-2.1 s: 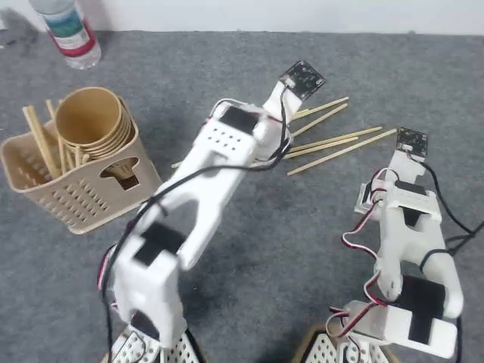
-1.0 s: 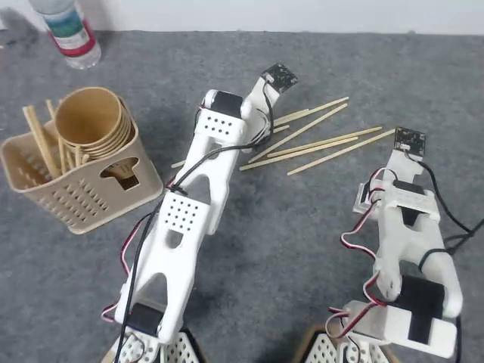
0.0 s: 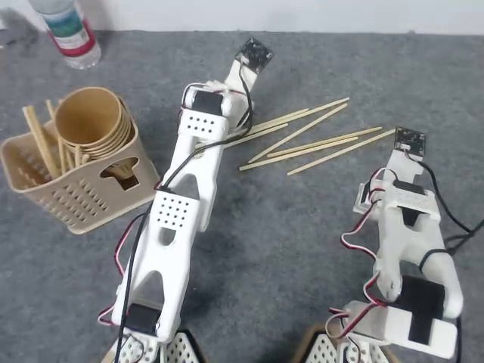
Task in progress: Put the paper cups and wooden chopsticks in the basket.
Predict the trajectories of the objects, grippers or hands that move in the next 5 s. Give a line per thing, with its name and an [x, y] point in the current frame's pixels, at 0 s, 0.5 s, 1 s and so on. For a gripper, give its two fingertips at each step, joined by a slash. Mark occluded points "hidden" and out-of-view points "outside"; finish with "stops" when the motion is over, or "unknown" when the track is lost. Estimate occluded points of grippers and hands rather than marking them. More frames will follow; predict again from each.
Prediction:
wooden chopstick: [294, 117] [296, 121] [306, 128] [308, 131] [299, 127] [289, 123] [284, 121] [285, 121] [287, 121] [263, 105] [202, 68]
wooden chopstick: [298, 133] [298, 133] [305, 144] [308, 149] [307, 147] stops
wooden chopstick: [252, 129] [254, 135] [268, 143] [275, 149] [272, 150] [269, 151] stops
wooden chopstick: [230, 144] [231, 150] [245, 157] [252, 162] [249, 163] [247, 163] [245, 165] stops
left gripper: [219, 121]/[231, 139] [231, 132]/[241, 148] [257, 139]/[267, 154] [269, 143]/[279, 157] [262, 141]/[273, 156] [255, 139]/[266, 155] [250, 138]/[260, 154] [250, 138]/[257, 149] [251, 139]/[254, 144] [231, 123]/[235, 128] [186, 85]/[191, 88]

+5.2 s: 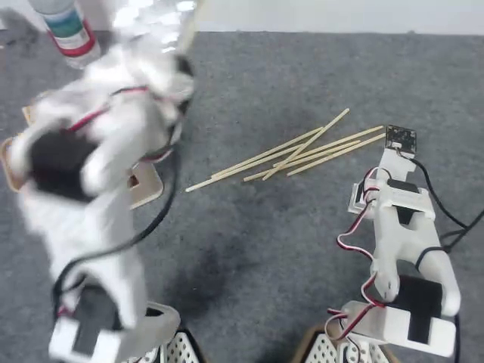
wooden chopstick: [178, 53] [84, 103] [10, 144] [15, 153] [23, 157] [38, 152] stops
left gripper: [168, 70]/[174, 73] [76, 107]/[83, 107] [5, 140]/[12, 138] [15, 157]/[22, 154] [20, 160]/[28, 156] [8, 163]/[28, 150] [98, 150]/[127, 146] [186, 149]/[210, 157] [266, 151]/[282, 171] [283, 156]/[297, 177] [285, 151]/[298, 171]

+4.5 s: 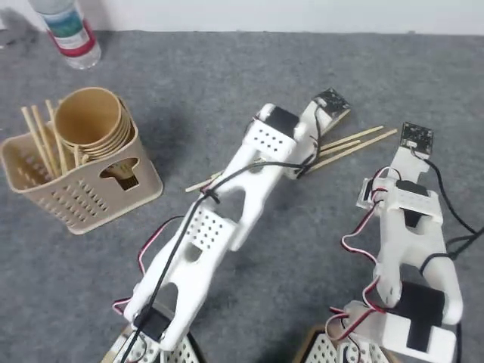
wooden chopstick: [306, 144] [306, 144] [306, 144] [311, 144] [321, 122] [306, 68] [180, 103] [54, 137] [25, 151] [52, 150] [53, 150]
left gripper: [284, 156]/[298, 177] [285, 151]/[298, 171] [284, 154]/[295, 174] [285, 161]/[292, 176] [287, 148]/[291, 154] [271, 109]/[275, 113] [158, 126]/[161, 126] [45, 143]/[47, 140] [3, 150]/[11, 144] [7, 152]/[22, 142] [92, 154]/[114, 149]

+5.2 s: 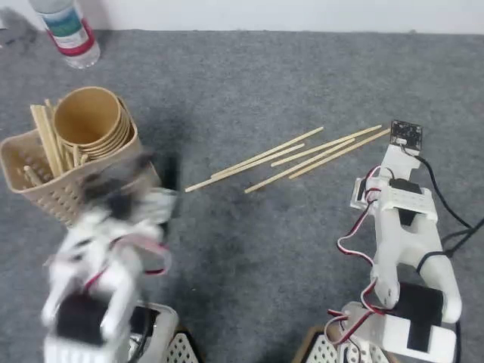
wooden chopstick: [245, 167] [245, 167] [245, 167] [245, 167] [247, 171] [249, 175] [251, 180] stops
left gripper: [145, 154]/[172, 154] [223, 152]/[242, 169] [239, 143]/[254, 162] [242, 143]/[255, 159] [243, 145]/[256, 160] [244, 147]/[257, 162] [245, 149]/[258, 164] [242, 151]/[254, 166] [239, 153]/[250, 167] stops

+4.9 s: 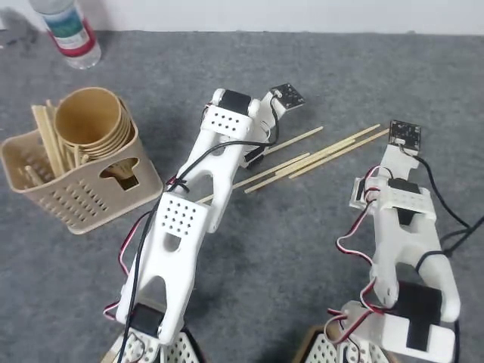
wooden chopstick: [267, 152] [268, 154] [281, 132] [266, 100] [105, 85] [14, 129] [33, 150] [54, 149] stops
left gripper: [239, 153]/[250, 167] [247, 160]/[252, 166] [252, 145]/[256, 150] [237, 119]/[242, 124] [98, 103]/[106, 102] [12, 132]/[16, 128] [0, 149]/[9, 137] [22, 153]/[51, 141] [168, 176]/[194, 187] [230, 171]/[250, 189] [250, 161]/[265, 178]

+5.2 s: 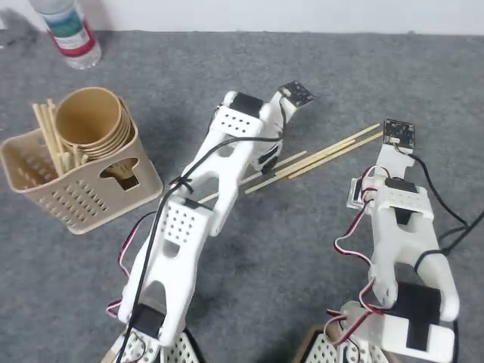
wooden chopstick: [250, 178] [251, 177] [262, 180] [138, 126] [14, 72] hidden hidden [55, 147] stops
left gripper: [248, 159]/[263, 175] [256, 165]/[265, 177] [268, 174]/[273, 179] [140, 124]/[147, 125] [11, 74]/[21, 71] [0, 108]/[0, 104] [0, 101]/[0, 96] [36, 123]/[43, 111] [197, 139]/[222, 146] [268, 151]/[286, 169] [281, 154]/[296, 172]
right gripper: [379, 187]/[386, 188] [379, 187]/[386, 188] [379, 187]/[386, 188] [379, 187]/[386, 188] [379, 187]/[386, 188] [378, 187]/[385, 188] [377, 186]/[384, 188] [380, 187]/[387, 189] [392, 191]/[400, 193] stops

